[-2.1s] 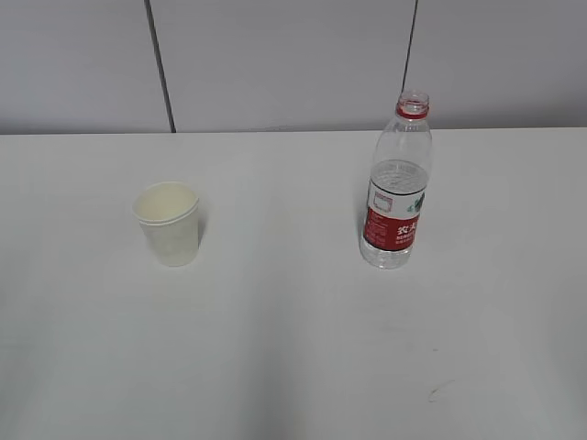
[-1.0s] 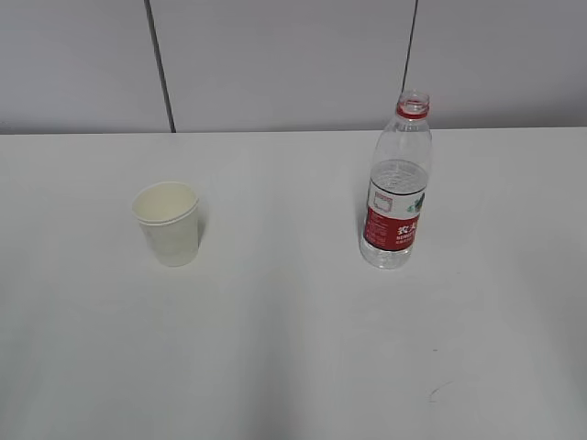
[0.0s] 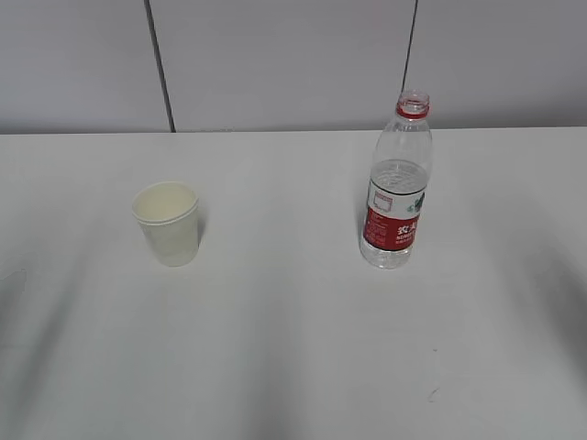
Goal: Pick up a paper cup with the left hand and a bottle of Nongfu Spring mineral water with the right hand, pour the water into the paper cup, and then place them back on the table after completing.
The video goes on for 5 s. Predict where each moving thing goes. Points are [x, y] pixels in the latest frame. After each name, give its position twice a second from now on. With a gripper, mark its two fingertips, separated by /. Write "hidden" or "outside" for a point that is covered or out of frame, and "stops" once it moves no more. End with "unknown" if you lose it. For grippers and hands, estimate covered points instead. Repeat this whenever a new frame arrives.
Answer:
robot's left gripper: outside outside outside/[30, 221] [76, 250]/[110, 265] [101, 257]/[133, 273] [135, 237]/[176, 252] [165, 222]/[202, 233] [172, 223]/[198, 231] stops
robot's right gripper: outside outside outside outside outside outside outside [585, 169]/outside [541, 191]/outside [466, 212]/[516, 201] [415, 209]/[455, 199]

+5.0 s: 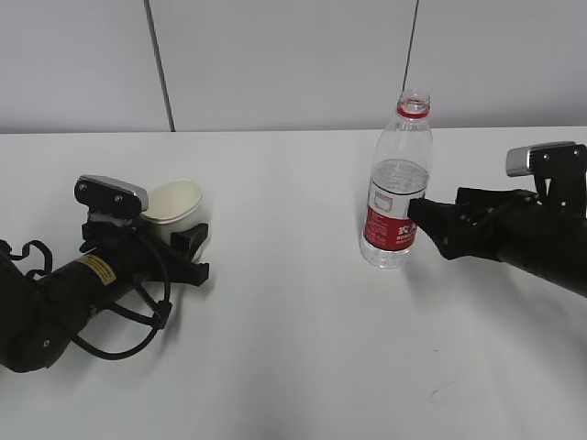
white paper cup: [175, 221] [175, 221] [177, 222] [186, 228] [209, 239] [243, 249] [286, 252] [293, 255] [294, 261] stops
clear water bottle with red label: [398, 184] [391, 182] [376, 173] [376, 170] [375, 171] [372, 172] [368, 175] [368, 179] [372, 173] [376, 165] [379, 160]
robot's left gripper: [177, 224]/[201, 232] [177, 224]/[201, 232] [178, 224]/[202, 233] [190, 228]/[214, 239] [213, 233]/[234, 246] [255, 252]/[273, 269] [297, 249]/[316, 269] [303, 249]/[321, 269] [303, 258]/[321, 278] stops
robot's right gripper: [415, 209]/[455, 199] [371, 207]/[405, 194] [357, 196]/[389, 184] [360, 195]/[385, 185] [364, 193]/[382, 186] [364, 196]/[381, 183] [367, 197]/[383, 177] [371, 200]/[383, 175] [378, 186]/[388, 160] [384, 177]/[393, 151] [389, 166]/[397, 140]

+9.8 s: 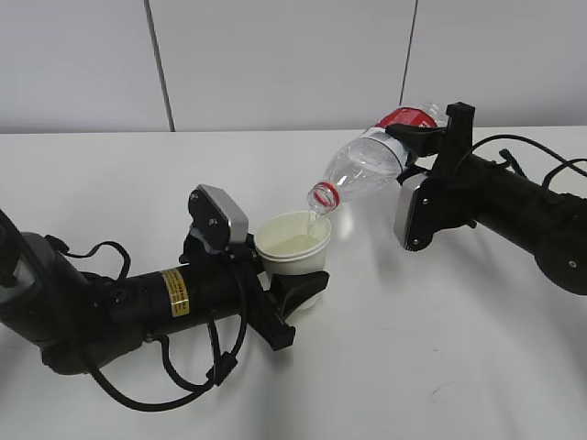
white paper cup: [293, 261] [292, 259] [287, 254] [283, 249] [269, 242] [233, 227] [204, 217] [182, 213] [166, 210] stops
clear water bottle with red label: [382, 152] [383, 153] [399, 146] [414, 138] [424, 138] [424, 147] [423, 152] [421, 153] [419, 154] stops
robot's left gripper: [302, 258]/[320, 278] [300, 256]/[319, 276] [298, 254]/[317, 273] [292, 247]/[312, 264] [282, 245]/[303, 261] [247, 229]/[268, 241] [201, 211]/[223, 221] [170, 212]/[194, 219] [167, 210]/[195, 218] [152, 220]/[188, 229] [126, 225]/[165, 234]
robot's right gripper: [391, 155]/[396, 130] [391, 159]/[397, 134] [398, 157]/[410, 131] [411, 149]/[434, 134] [412, 168]/[435, 163] [413, 172]/[435, 170] [408, 174]/[430, 171] stops

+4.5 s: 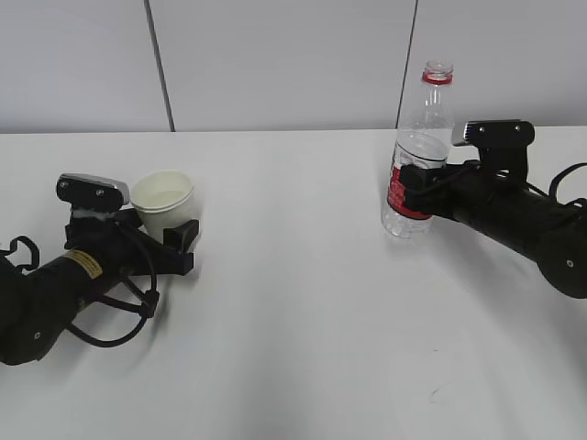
clear water bottle with red label: [419, 154] [416, 155] [413, 156] [409, 157] stops
robot's left gripper: [154, 219]/[189, 228] [127, 225]/[166, 234] [113, 216]/[155, 225] [113, 216]/[155, 225] [113, 216]/[155, 225] [106, 204]/[149, 213] [77, 221]/[123, 231] [17, 287]/[70, 292] outside/[5, 333] outside outside
robot's right gripper: [406, 174]/[428, 172] [406, 174]/[428, 172] [399, 177]/[420, 174] [386, 182]/[423, 172] [392, 184]/[433, 173] [419, 180]/[464, 169] [469, 184]/[518, 172] [541, 253]/outside outside outside outside

